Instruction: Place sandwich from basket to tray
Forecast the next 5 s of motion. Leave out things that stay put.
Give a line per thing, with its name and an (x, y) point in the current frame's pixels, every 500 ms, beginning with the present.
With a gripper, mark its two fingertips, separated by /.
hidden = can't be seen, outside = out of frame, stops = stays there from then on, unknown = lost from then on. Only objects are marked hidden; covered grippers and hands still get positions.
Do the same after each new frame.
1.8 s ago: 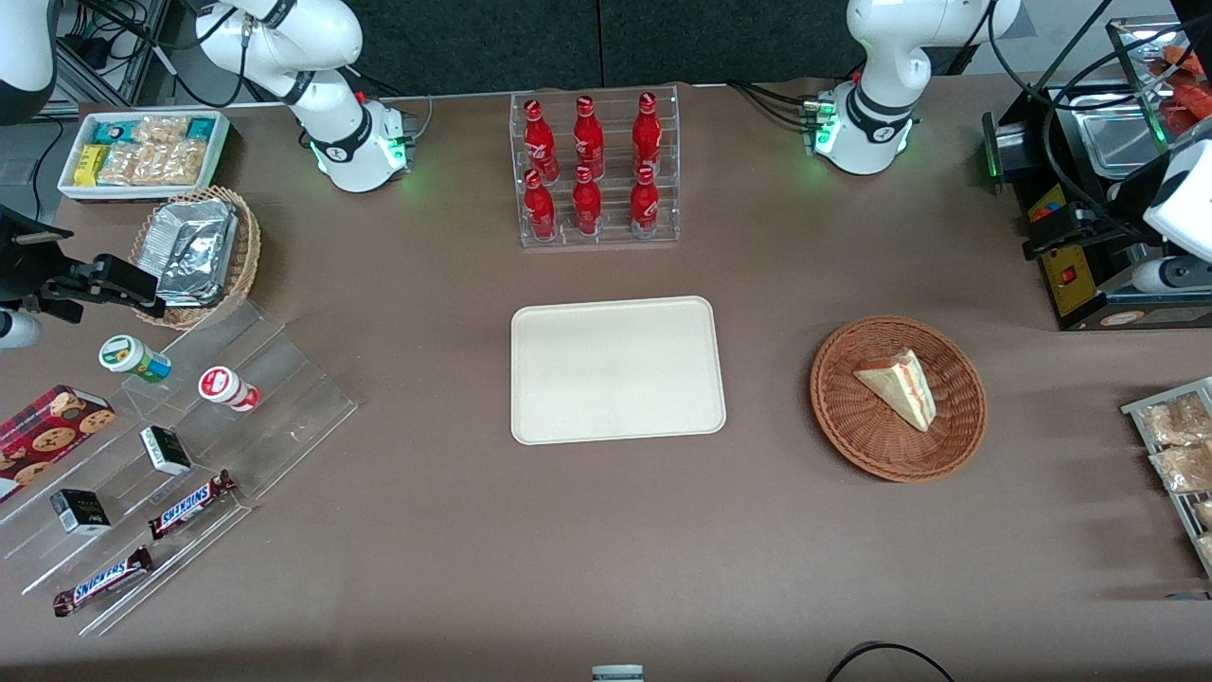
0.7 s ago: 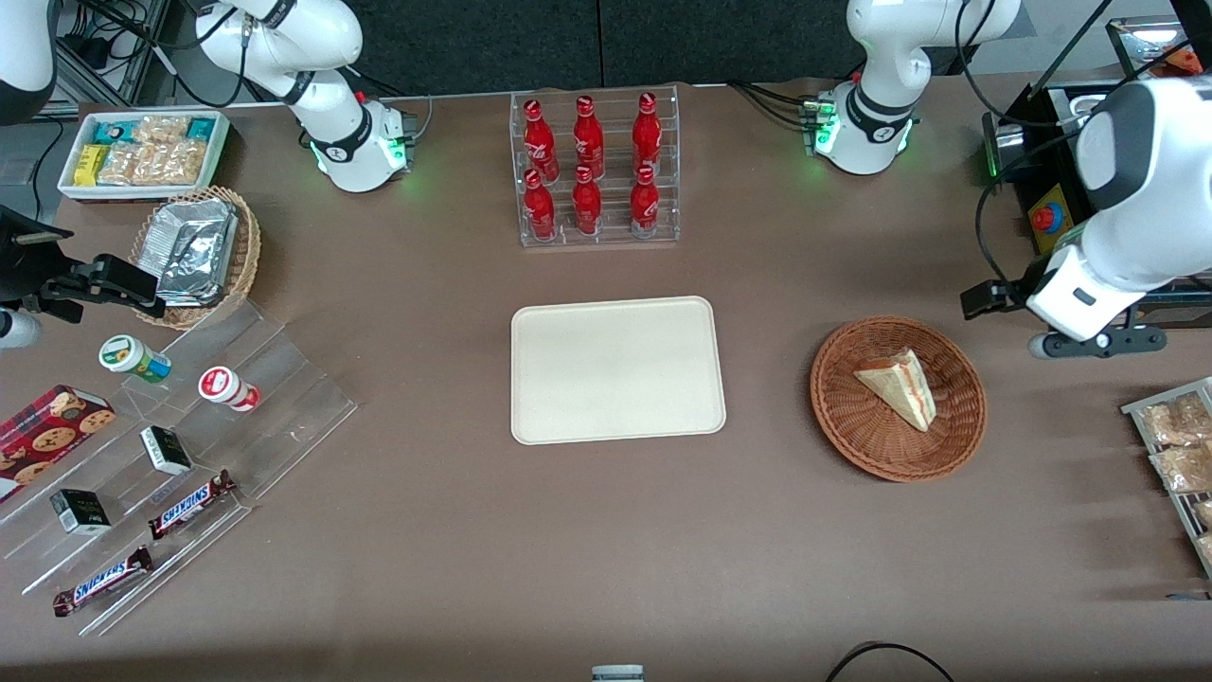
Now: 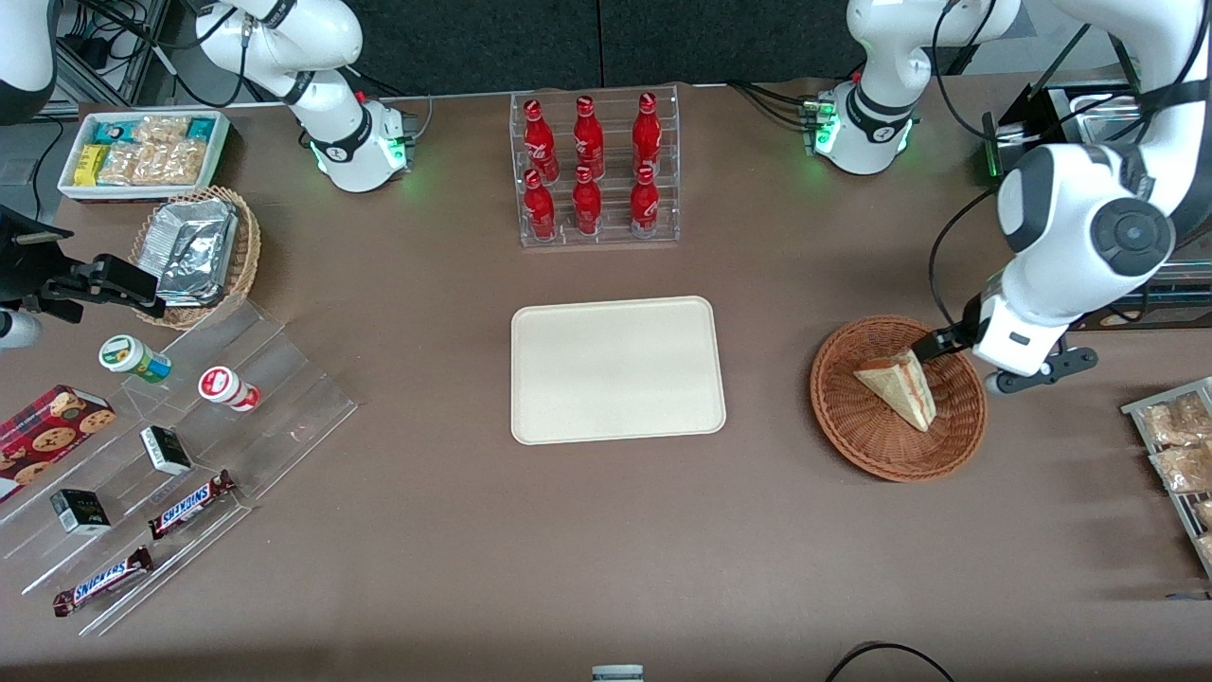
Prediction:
triangular sandwich: (901, 386) (901, 386) (901, 386) (901, 386) (901, 386) (879, 386) (855, 386) (805, 384) (711, 377) (651, 370) (630, 366)
gripper: (923, 357)/(977, 339) (899, 386)/(941, 355) (891, 384)/(928, 350) (885, 388)/(921, 354) (888, 383)/(911, 361) (896, 378)/(904, 370) (895, 372)/(901, 367) (799, 356)/(807, 352) (698, 343)/(706, 341) (646, 341)/(654, 341) (623, 337)/(630, 337)

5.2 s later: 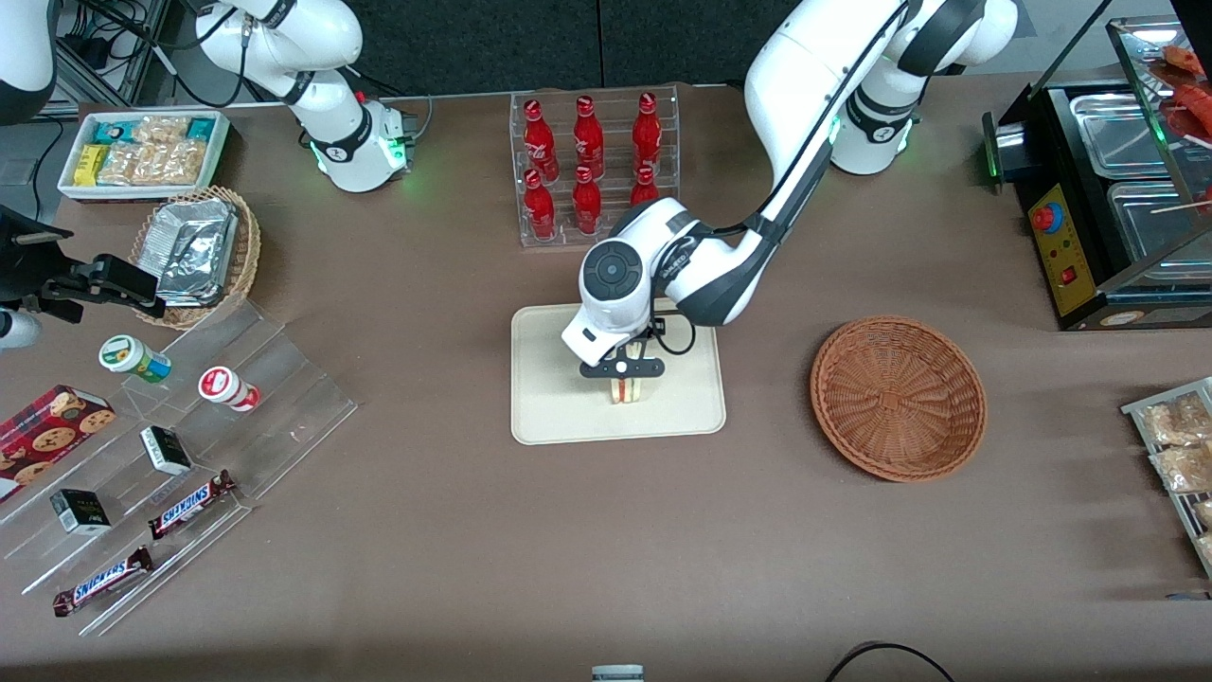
gripper: (622, 341)/(630, 341) (616, 345)/(629, 345) (598, 346)/(645, 345) (598, 346)/(651, 343) (642, 369)/(698, 360) (702, 394)/(759, 382) (757, 397)/(815, 386) (814, 391)/(875, 384) (867, 369)/(929, 362) (909, 325)/(974, 319) (943, 296)/(1014, 294)

